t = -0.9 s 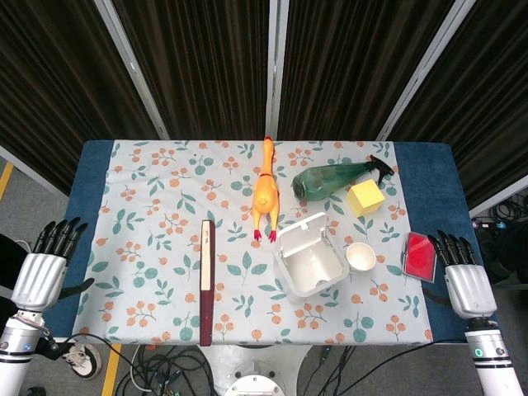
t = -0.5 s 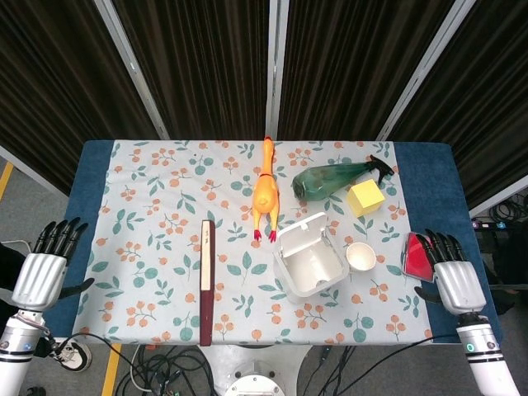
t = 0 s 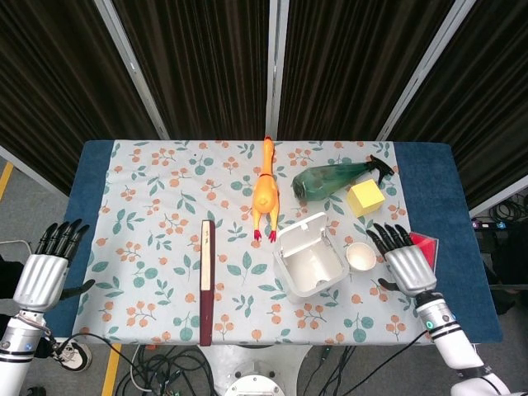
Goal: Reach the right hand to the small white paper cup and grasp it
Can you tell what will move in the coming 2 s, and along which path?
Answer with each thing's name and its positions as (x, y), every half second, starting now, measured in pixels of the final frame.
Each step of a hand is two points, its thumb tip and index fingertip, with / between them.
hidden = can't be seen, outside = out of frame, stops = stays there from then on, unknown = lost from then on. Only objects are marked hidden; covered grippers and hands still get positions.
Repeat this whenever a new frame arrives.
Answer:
small white paper cup: (361, 257) (361, 257) (371, 250) (371, 248) (362, 251)
right robot hand: (380, 280)/(367, 231) (356, 276)/(339, 234) (367, 265)/(355, 232) (368, 261)/(358, 232) (360, 264)/(347, 234)

